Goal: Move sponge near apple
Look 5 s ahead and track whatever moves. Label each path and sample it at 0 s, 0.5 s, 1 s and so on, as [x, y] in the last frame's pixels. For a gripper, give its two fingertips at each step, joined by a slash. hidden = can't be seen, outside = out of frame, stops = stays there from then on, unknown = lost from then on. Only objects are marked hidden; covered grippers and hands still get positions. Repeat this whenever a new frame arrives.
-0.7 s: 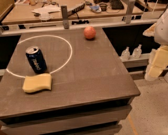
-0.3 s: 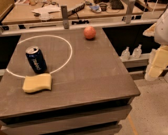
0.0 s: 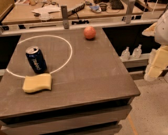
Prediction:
yellow sponge: [38, 83] [38, 83] [38, 83] [38, 83] [38, 83] [38, 83] [38, 83] [38, 83] [37, 83] [37, 82] [50, 76]
robot gripper: [143, 33]/[147, 79] [126, 41]/[130, 88] [106, 47]/[109, 96] [91, 52]/[92, 101] [85, 55]/[84, 102] [75, 59]/[71, 103] [65, 61]/[59, 101] [58, 61]/[49, 99] [49, 67]/[42, 94] [43, 71]/[38, 88] [56, 66]/[51, 81]

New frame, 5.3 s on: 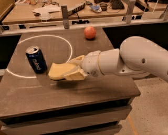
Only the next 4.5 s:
yellow sponge: [63, 71] [79, 65] [88, 58] [96, 50] [96, 45] [95, 42] [97, 42] [98, 43] [99, 46] [99, 46]
robot gripper: [68, 62]/[63, 75] [85, 58]/[78, 70] [94, 52]/[86, 63] [103, 45]/[93, 54] [102, 41]/[93, 49] [102, 38]/[92, 46] [104, 38]/[94, 46] [109, 37]/[94, 47] [120, 33]/[89, 51] [120, 37]/[86, 60]

